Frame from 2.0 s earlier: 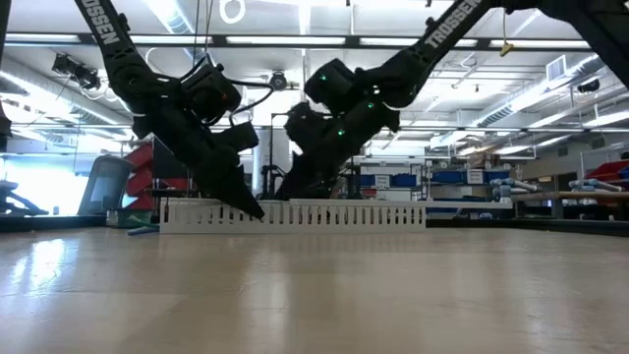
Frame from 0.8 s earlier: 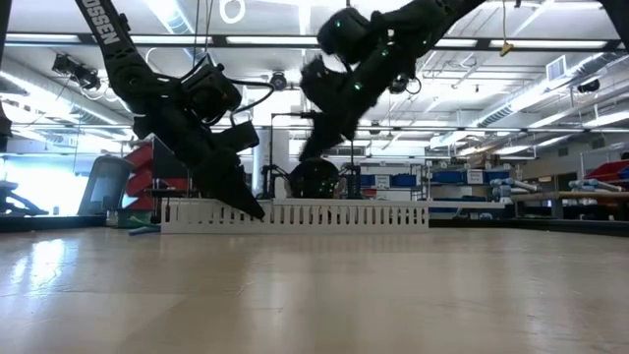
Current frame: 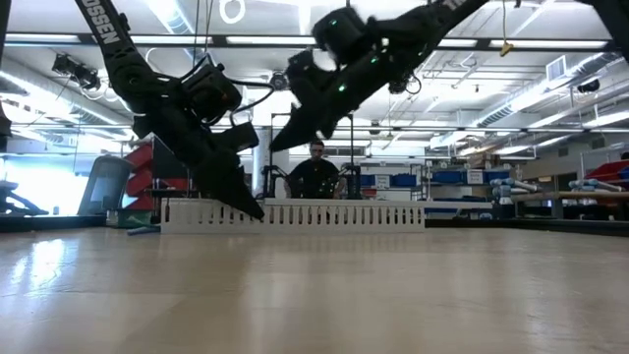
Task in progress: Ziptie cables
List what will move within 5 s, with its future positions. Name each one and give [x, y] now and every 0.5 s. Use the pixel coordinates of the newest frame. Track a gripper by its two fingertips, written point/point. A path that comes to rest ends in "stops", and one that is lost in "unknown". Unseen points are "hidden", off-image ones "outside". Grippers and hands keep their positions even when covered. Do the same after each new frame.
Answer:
white slotted cable duct: [293, 216] [293, 209] [284, 216] stops
bundle of coloured cables: [270, 224] [270, 216] [261, 224] [258, 224] stops
robot's left gripper: [261, 215]/[262, 217] [262, 205]/[263, 207] [246, 212]/[245, 213] [238, 219]/[236, 220] [226, 200]/[225, 200] [211, 202]/[210, 200] [217, 209]/[214, 209] [216, 209]/[216, 212] [223, 202]/[224, 200] stops
robot's right gripper: [269, 147]/[269, 147] [322, 151]/[322, 151] [324, 153]/[324, 153] [324, 152]/[324, 152] [324, 153]/[324, 153] [323, 152]/[323, 152] stops

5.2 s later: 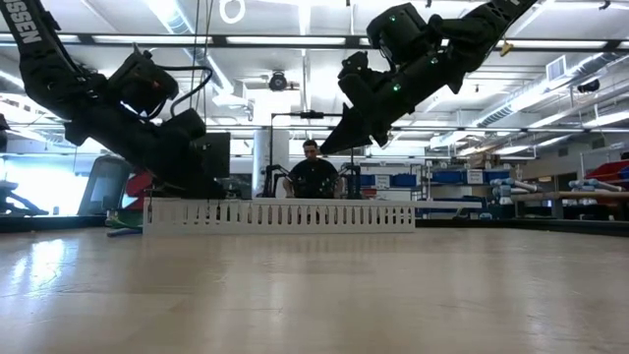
long white duct cover: [367, 203] [368, 203] [369, 203] [369, 203] [369, 203] [369, 203] [357, 203] [348, 203] stops
robot's left gripper: [223, 203]/[226, 195] [230, 197]/[227, 182] [220, 210]/[220, 208] [236, 216]/[238, 215] [234, 221]/[235, 221] [236, 217]/[238, 218] [237, 217]/[238, 217] [236, 217]/[237, 217] [233, 221]/[234, 222] [222, 208]/[221, 206] [205, 219]/[202, 216]
robot's right gripper: [320, 149]/[320, 149] [320, 149]/[320, 149] [320, 149]/[320, 149] [315, 161]/[315, 161] [307, 172]/[307, 172] [304, 168]/[304, 168] [306, 191]/[306, 191] [233, 133]/[233, 133] [248, 137]/[248, 137] [279, 151]/[279, 151] [300, 192]/[300, 192]

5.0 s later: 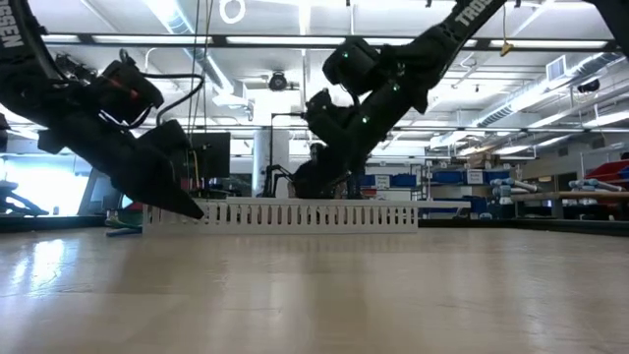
white slotted cable duct: [280, 216] [250, 216] [219, 216] [219, 216] [219, 216] [219, 216] [219, 216] [219, 216] [227, 216] [243, 216] [288, 212]
long white duct cover: [348, 203] [317, 202] [286, 202] [286, 202] [286, 202] [286, 202] [286, 202] [286, 202] [292, 202] [305, 201] [343, 199]
bundle of coloured cables: [257, 224] [223, 225] [190, 225] [190, 225] [190, 225] [190, 225] [190, 225] [190, 225] [198, 225] [216, 224] [265, 220]
robot's left gripper: [205, 219]/[202, 216] [200, 223]/[198, 221] [202, 221]/[201, 219] [204, 214]/[201, 211] [189, 195]/[184, 189] [168, 184]/[163, 174] [156, 184]/[156, 174] [152, 187]/[153, 177] [137, 203]/[140, 197] [159, 206]/[160, 204] [204, 206]/[205, 206]
robot's right gripper: [300, 192]/[300, 192] [231, 203]/[231, 203] [234, 168]/[234, 168] [240, 170]/[240, 170] [247, 163]/[247, 163] [249, 165]/[249, 165] [259, 171]/[259, 171] [310, 174]/[310, 174] [312, 178]/[312, 178] [312, 177]/[312, 177] [304, 164]/[304, 164]

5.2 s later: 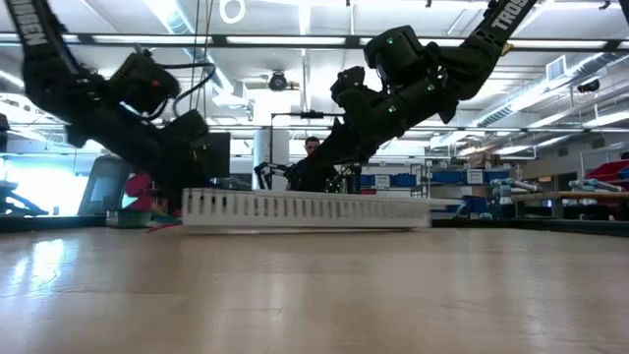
white slotted cable duct: [307, 210] [338, 215] [353, 217] [356, 217] stops
long white duct cover: [358, 198] [395, 201] [412, 203] [416, 203] [420, 203] stops
bundle of coloured cables: [285, 218] [317, 223] [331, 225] [334, 225] stops
robot's left gripper: [228, 201]/[228, 201] [274, 184]/[275, 185] [258, 149]/[258, 147] [231, 191]/[230, 185] [251, 205]/[255, 194] [272, 176]/[270, 153] [287, 141]/[282, 115] [287, 144]/[281, 120] [284, 155]/[273, 133] [256, 181]/[252, 178] [250, 187]/[256, 182]
robot's right gripper: [303, 162]/[303, 162] [304, 163]/[304, 163] [309, 170]/[309, 170] [309, 170]/[309, 170] [309, 171]/[309, 171] [308, 170]/[308, 170] [307, 169]/[307, 169] [307, 170]/[307, 170] [311, 176]/[311, 176] [325, 177]/[325, 177] [323, 174]/[323, 174]

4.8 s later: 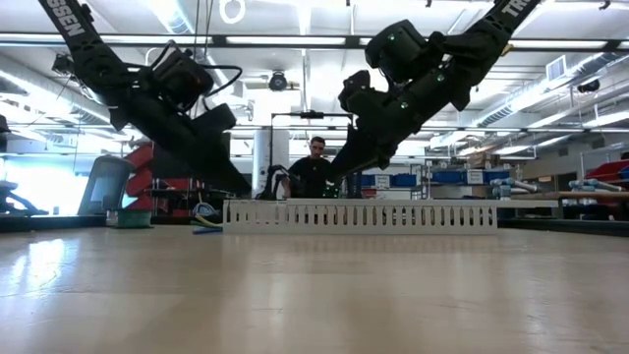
long white duct cover: [422, 203] [422, 203] [422, 203] [422, 203] [421, 203] [420, 203] [419, 203] [408, 203] [405, 203] [395, 203] [386, 203]
robot's left gripper: [247, 191]/[251, 190] [257, 178]/[264, 171] [259, 191]/[256, 190] [255, 214]/[252, 216] stops
robot's right gripper: [324, 175]/[324, 175] [322, 172]/[322, 172] [320, 170]/[320, 170] [331, 182]/[331, 182] [332, 182]/[332, 182] [333, 187]/[333, 187] [272, 201]/[272, 201] [321, 201]/[321, 201] [294, 162]/[294, 162] [275, 196]/[275, 196] [309, 204]/[309, 204]

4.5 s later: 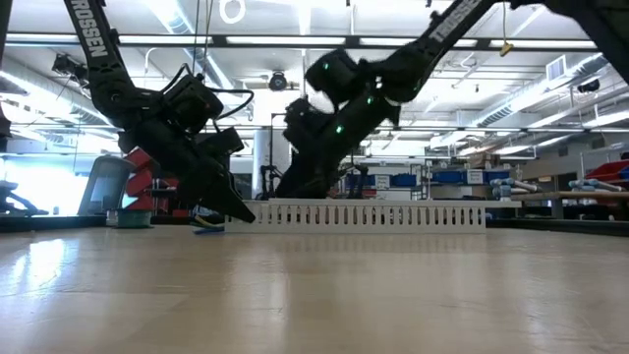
long white duct cover: [395, 203] [386, 203] [376, 203] [369, 203] stops
robot's left gripper: [254, 216]/[253, 219] [255, 216]/[253, 219] [255, 216]/[253, 219] [254, 216]/[253, 218] [253, 219]/[252, 220] [256, 183]/[255, 179] [225, 196]/[221, 195] [220, 202]/[216, 203] [227, 215]/[224, 217] [234, 224]/[234, 228] [235, 225]/[236, 225]
robot's right gripper: [275, 196]/[275, 196] [309, 204]/[309, 204] [293, 161]/[293, 161] [255, 189]/[255, 189] [268, 172]/[268, 172] [292, 158]/[292, 158] [301, 179]/[301, 179] [298, 173]/[298, 173] [295, 169]/[295, 169] [295, 170]/[295, 170] [298, 175]/[298, 175]

